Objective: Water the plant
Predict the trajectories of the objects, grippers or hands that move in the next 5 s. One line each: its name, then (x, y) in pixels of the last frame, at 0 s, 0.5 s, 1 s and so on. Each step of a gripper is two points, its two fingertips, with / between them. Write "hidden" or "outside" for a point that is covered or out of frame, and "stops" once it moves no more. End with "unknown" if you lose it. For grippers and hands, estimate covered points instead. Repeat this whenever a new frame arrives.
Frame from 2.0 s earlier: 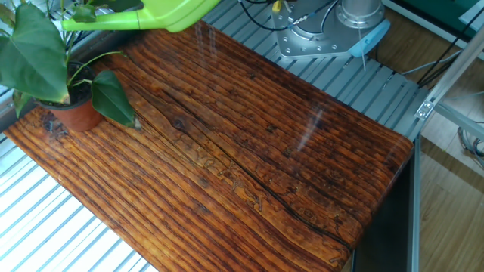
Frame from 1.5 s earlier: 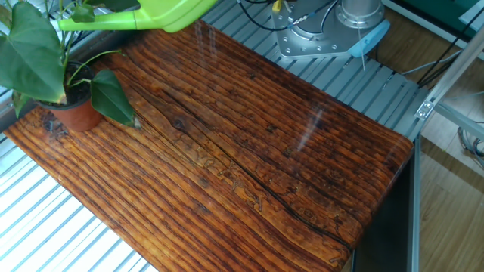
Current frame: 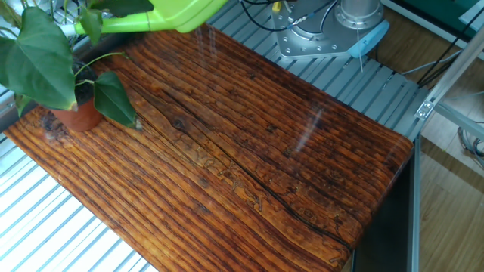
green watering can: (177, 5) (155, 2) hidden hidden hidden (173, 1) (175, 1) hidden hidden hidden hidden
potted plant: (65, 69) (70, 58) (75, 59) (77, 59) stops

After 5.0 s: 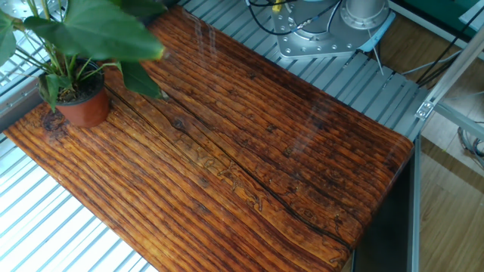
green watering can: hidden hidden hidden hidden hidden (181, 1) (200, 2) (216, 8) (220, 16) (224, 25) (229, 29)
gripper: outside outside outside outside outside outside outside outside outside outside (310, 5)/(309, 5)

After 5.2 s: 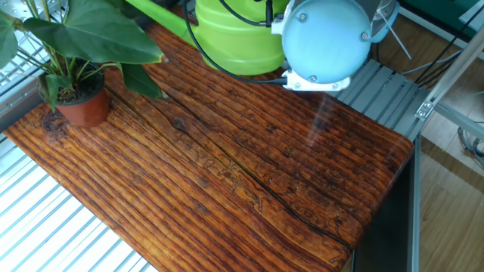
green watering can: (231, 29) (236, 32) (238, 43) (235, 54) (236, 55) (239, 51) (244, 57) (248, 61) (253, 62) (254, 64) (252, 67)
gripper: (312, 3)/(311, 3) (321, 4)/(320, 4) (319, 24)/(318, 24) (312, 39)/(311, 39) (313, 39)/(313, 39) (317, 34)/(316, 34) (322, 43)/(321, 43) (324, 49)/(324, 49) (330, 53)/(329, 53) (342, 59)/(342, 59) (334, 66)/(333, 66)

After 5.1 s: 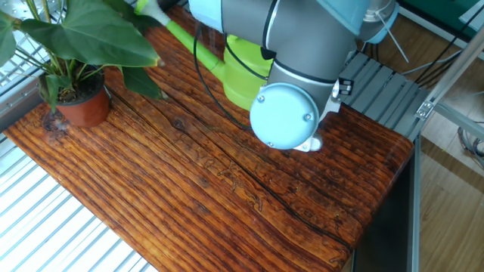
green watering can: (251, 67) (245, 73) (243, 74) (242, 74) (238, 66) (235, 71) (231, 80) (230, 84) (230, 86) stops
gripper: (326, 66)/(325, 66) (318, 67)/(317, 67) (315, 71)/(314, 71) (315, 69)/(314, 69) (310, 60)/(309, 60) (302, 70)/(301, 70) (301, 74)/(301, 73) (301, 78)/(301, 78) (301, 81)/(301, 81) (301, 82)/(300, 82) (304, 83)/(297, 82)

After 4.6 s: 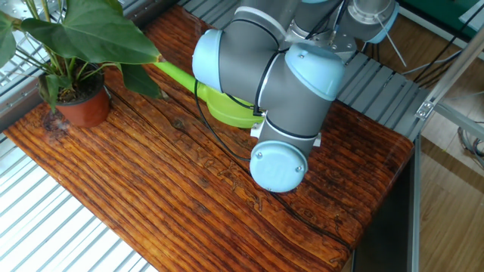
gripper: (301, 82)/(300, 82) (304, 83)/(297, 82) (309, 84)/(294, 83) (316, 87)/(293, 85) (317, 88)/(294, 85) (316, 95)/(297, 91) (311, 100)/(310, 99) (281, 102)/(281, 102) (257, 103)/(256, 102) (252, 91)/(252, 90) (251, 100)/(250, 100)

